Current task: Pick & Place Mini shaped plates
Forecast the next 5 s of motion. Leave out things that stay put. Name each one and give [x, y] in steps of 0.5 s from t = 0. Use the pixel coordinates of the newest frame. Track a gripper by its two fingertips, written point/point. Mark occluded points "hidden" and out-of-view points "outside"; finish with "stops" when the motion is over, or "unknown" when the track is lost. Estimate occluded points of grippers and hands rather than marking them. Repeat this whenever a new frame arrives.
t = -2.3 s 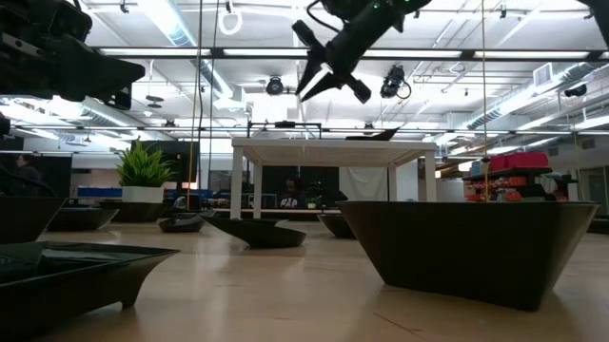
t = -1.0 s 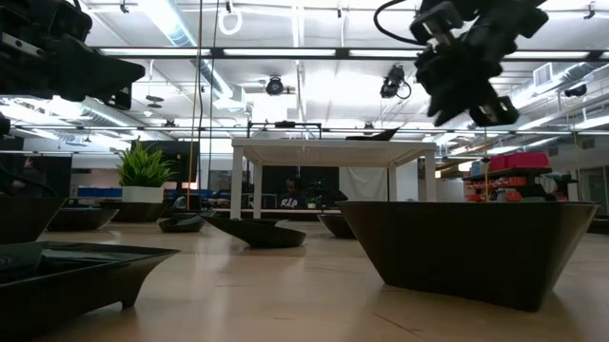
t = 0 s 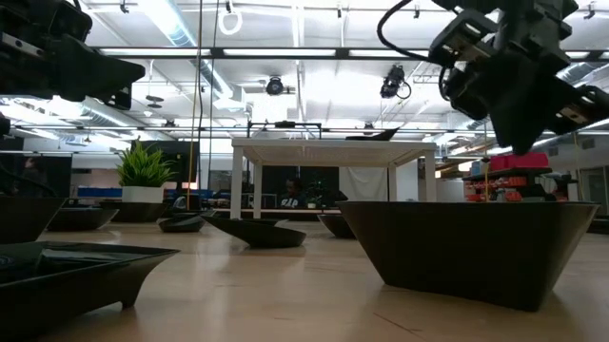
robot's right gripper: [506, 148]/[519, 154] [501, 183]/[523, 191] [473, 188]/[514, 203] [468, 207]/[507, 222] [470, 205]/[509, 221] [483, 210]/[524, 225] [487, 220]/[528, 234] [476, 228]/[517, 242] [486, 231]/[509, 239] [494, 234]/[500, 235] [496, 233]/[496, 233]

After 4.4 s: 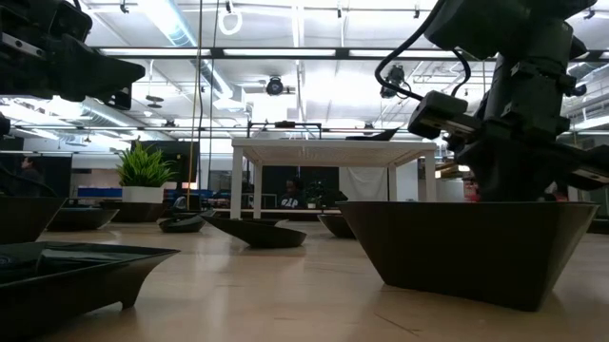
black teardrop mini plate: hidden hidden hidden hidden [378, 96] [377, 92] [383, 97] [378, 110] [378, 117] stops
robot's right gripper: [493, 233]/[501, 236] [496, 234]/[497, 234] [477, 204]/[477, 205] [423, 135]/[423, 135] [388, 98]/[388, 98] [385, 97]/[386, 97] [391, 100]/[391, 100] [388, 110]/[389, 110] [394, 127]/[394, 127] [394, 127]/[394, 128] [388, 127]/[388, 127]

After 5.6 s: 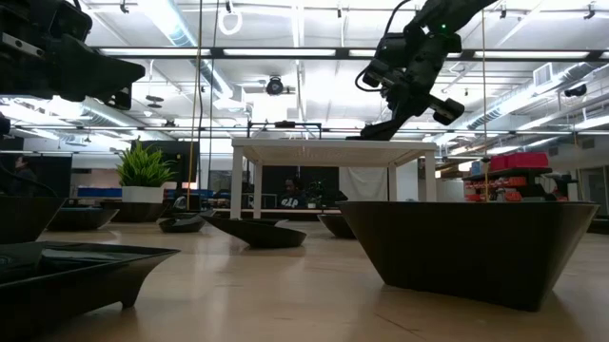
robot's right gripper: [393, 130]/[393, 130] [390, 129]/[393, 131] [388, 126]/[397, 131] [394, 113]/[404, 120] [401, 98]/[410, 107] [474, 105]/[480, 115] [507, 97]/[503, 110] [570, 79]/[554, 99] outside outside outside

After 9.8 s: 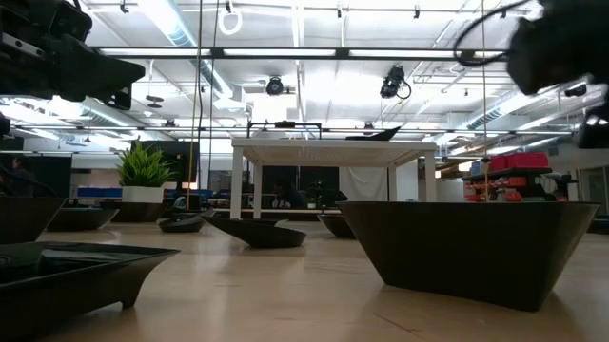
black square mini plate: hidden [422, 72] [331, 67] [316, 75] [301, 83] [299, 98] [298, 109] [293, 120] [294, 128] [297, 132] [297, 133]
robot's right gripper: outside [459, 81]/[459, 82] [358, 74]/[359, 75] [334, 89]/[335, 89] [316, 87]/[316, 87] [310, 107]/[310, 107] [317, 110]/[317, 111] [306, 121]/[307, 122] [310, 128]/[310, 129] [312, 133]/[313, 134] [312, 134]/[313, 134]

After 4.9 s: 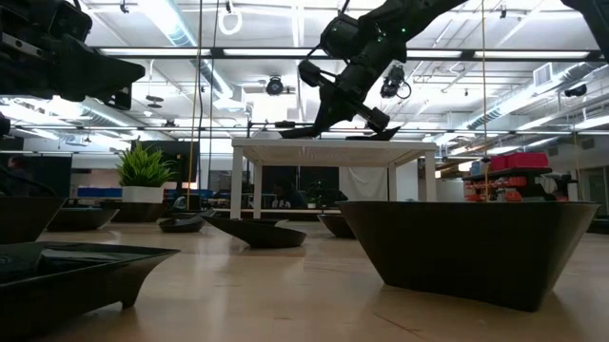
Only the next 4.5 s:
robot's right gripper: [313, 134]/[313, 134] [311, 133]/[314, 135] [310, 130]/[315, 134] [305, 108]/[311, 114] [333, 94]/[339, 100] [406, 121]/[412, 127] [417, 129]/[426, 135] [390, 156]/[400, 162] [383, 192]/[406, 202] [372, 198]/[400, 212]

